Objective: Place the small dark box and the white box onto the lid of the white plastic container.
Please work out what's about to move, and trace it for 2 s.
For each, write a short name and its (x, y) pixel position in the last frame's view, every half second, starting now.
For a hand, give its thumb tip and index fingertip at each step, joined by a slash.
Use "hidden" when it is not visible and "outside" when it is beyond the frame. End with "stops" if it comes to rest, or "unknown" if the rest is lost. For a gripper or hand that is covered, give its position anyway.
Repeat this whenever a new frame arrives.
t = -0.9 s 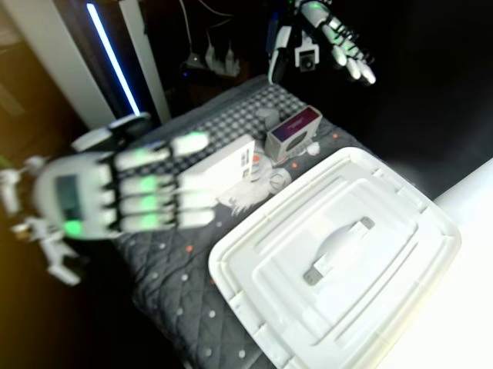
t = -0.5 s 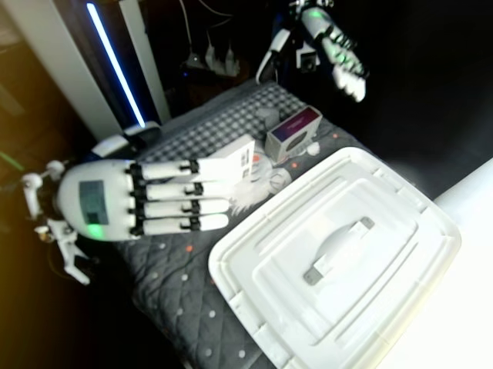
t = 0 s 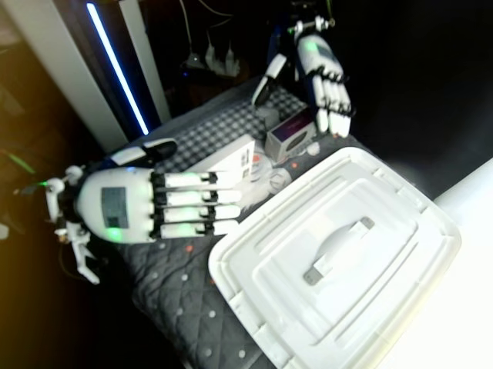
white box: (218, 172) (210, 167) (209, 166) (230, 184) (267, 209)
small dark purple box: (293, 134) (289, 130) (288, 124) (326, 126) (373, 138)
left robot hand: (174, 145)/(240, 178) (181, 156)/(215, 179) (183, 161)/(209, 181) (199, 174)/(226, 187) (232, 192)/(268, 206)
right robot hand: (254, 106)/(323, 131) (263, 120)/(304, 147) (270, 119)/(290, 141) (306, 116)/(327, 143) (342, 138)/(373, 167)

